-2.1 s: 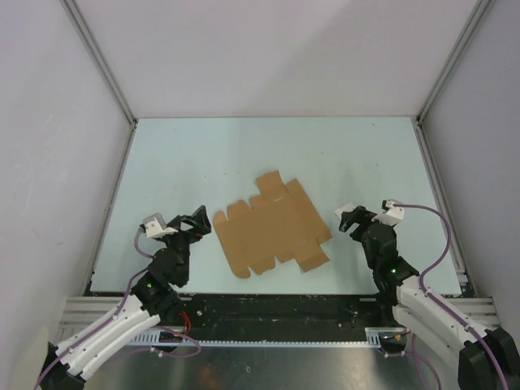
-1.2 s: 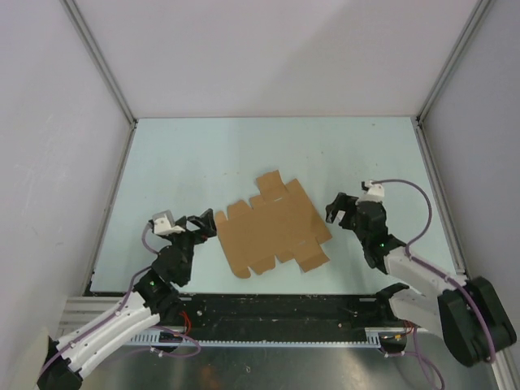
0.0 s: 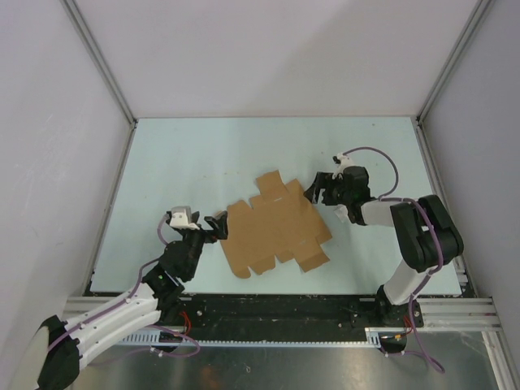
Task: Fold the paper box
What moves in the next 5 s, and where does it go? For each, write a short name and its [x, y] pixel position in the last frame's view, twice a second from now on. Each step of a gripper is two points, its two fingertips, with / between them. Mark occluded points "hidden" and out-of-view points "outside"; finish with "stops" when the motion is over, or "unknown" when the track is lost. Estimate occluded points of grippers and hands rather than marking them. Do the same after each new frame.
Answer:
brown cardboard box blank: [271, 229] [271, 229] [271, 229] [271, 228] [267, 238] [266, 249] [266, 252] [266, 255] stops
robot's left gripper: [199, 212]/[224, 211] [200, 212]/[225, 212] [200, 212]/[225, 211] [201, 211]/[225, 211] [205, 210]/[229, 212] [229, 210]/[246, 220] [246, 204]/[257, 215] [261, 194]/[268, 203] [265, 183]/[269, 186] [268, 191]/[273, 198] [274, 205]/[276, 212]
robot's right gripper: [306, 193]/[322, 193] [303, 196]/[317, 196] [296, 203]/[307, 202] [299, 210]/[302, 210] [296, 217]/[296, 217] [293, 226]/[293, 226] [294, 229]/[294, 229] stops

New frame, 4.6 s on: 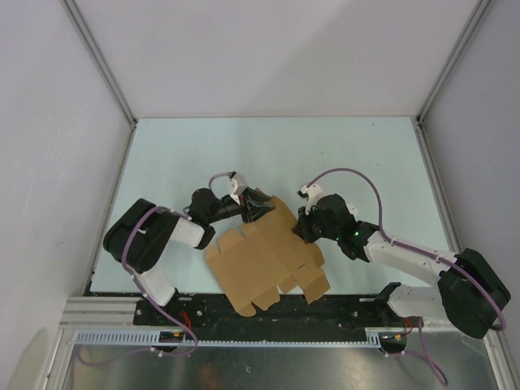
robot's left gripper: [271, 198]/[275, 206] [274, 203]/[276, 209] [278, 203]/[278, 205] [272, 194]/[276, 206] [274, 202]/[275, 208] [276, 206]/[276, 207] [278, 208]/[278, 208] [284, 206]/[284, 206] [288, 207]/[288, 207] [286, 210]/[286, 210] [281, 214]/[289, 217]

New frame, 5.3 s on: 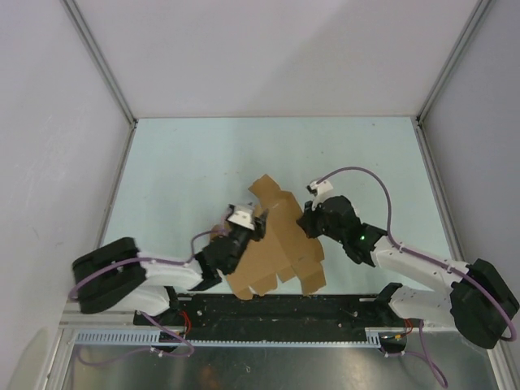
brown cardboard box blank: [271, 242] [273, 242] [275, 246] [276, 247] [276, 247] [276, 247] [277, 247] [278, 247] [279, 248] [281, 249] [283, 251]
robot's left gripper: [252, 203]/[267, 208] [233, 198]/[250, 209] [245, 206]/[258, 217] [248, 201]/[260, 208] [248, 210]/[259, 216] [254, 214]/[261, 218] [257, 216]/[261, 218] [262, 218]/[264, 220] [268, 223]/[270, 224] [271, 226]/[272, 227] [272, 231]/[274, 232]

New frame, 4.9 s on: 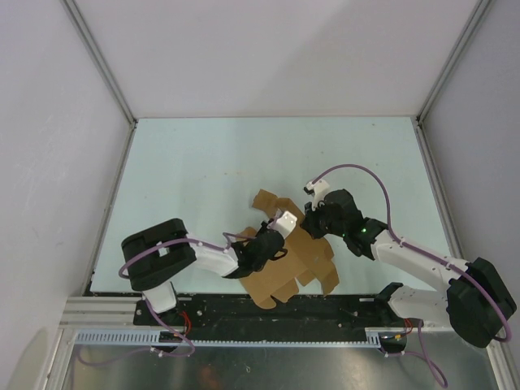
brown cardboard box blank: [283, 251] [284, 253] [284, 250] [281, 242] [283, 244] [283, 245] [287, 242] [291, 239] [293, 238] [293, 240] [290, 242]
robot's left gripper: [272, 230]/[274, 231] [271, 231]/[275, 234] [256, 227]/[266, 233] [223, 211]/[238, 214] [206, 198]/[221, 200] [208, 193]/[223, 196] [216, 199]/[230, 201] [217, 207]/[232, 207] [214, 207]/[229, 206] [230, 207]/[242, 208] [236, 213]/[248, 216]
robot's right gripper: [302, 224]/[302, 224] [302, 225]/[302, 225] [303, 223]/[303, 223] [299, 213]/[299, 213] [290, 210]/[290, 210] [286, 209]/[286, 209] [289, 207]/[289, 207] [295, 198]/[295, 198] [293, 204]/[293, 204] [291, 206]/[291, 206] [288, 207]/[288, 207]

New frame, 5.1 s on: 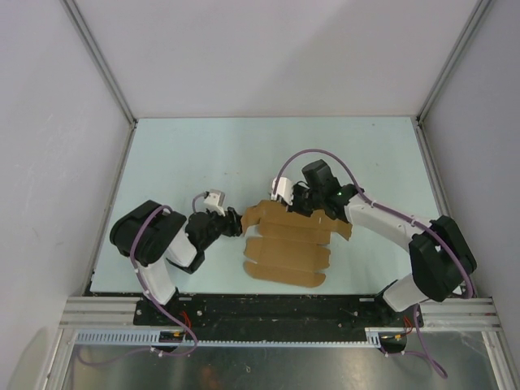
brown cardboard box blank: [290, 242] [288, 247] [285, 251] [283, 255] [280, 257] [278, 259] [276, 261] [273, 262] [272, 263] [277, 259] [283, 255]
robot's left gripper: [237, 213]/[248, 216] [241, 216]/[252, 221] [245, 220]/[254, 225] [243, 224]/[252, 229] [241, 230]/[250, 235] [243, 227]/[252, 233] [244, 223]/[253, 229] [239, 215]/[249, 220] [240, 217]/[250, 222] [236, 216]/[246, 220] [240, 225]/[249, 230]
robot's right gripper: [288, 207]/[288, 207] [287, 206]/[287, 206] [286, 210]/[286, 210] [284, 214]/[284, 214] [283, 215]/[283, 215] [282, 217]/[282, 217] [280, 220]/[280, 220] [279, 224]/[279, 224] [279, 226]/[279, 226] [287, 218]/[287, 218] [290, 215]/[290, 215]

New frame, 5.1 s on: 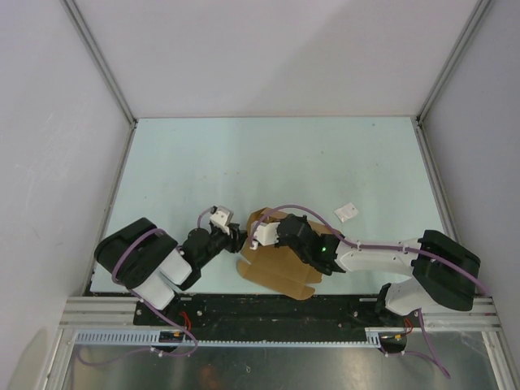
brown cardboard box blank: [284, 254] [284, 254] [284, 254] [284, 254] [283, 255] [281, 256] [280, 257] [279, 258] [277, 258] [276, 258] [272, 258]
robot's left gripper: [240, 225]/[250, 230] [244, 229]/[253, 236] [248, 228]/[256, 235] [247, 225]/[259, 235] [252, 228]/[262, 239] [256, 224]/[265, 235] [257, 223]/[266, 233] [256, 226]/[264, 234] [256, 224]/[264, 231] [255, 224]/[262, 229] [255, 224]/[256, 225]
robot's right gripper: [290, 215]/[290, 215] [290, 215]/[290, 215] [290, 215]/[290, 215] [290, 216]/[290, 216] [289, 216]/[289, 216] [286, 218]/[286, 218] [284, 221]/[284, 221] [283, 224]/[283, 222] [280, 229]/[281, 223] [277, 230]/[278, 224] [276, 231]/[276, 224]

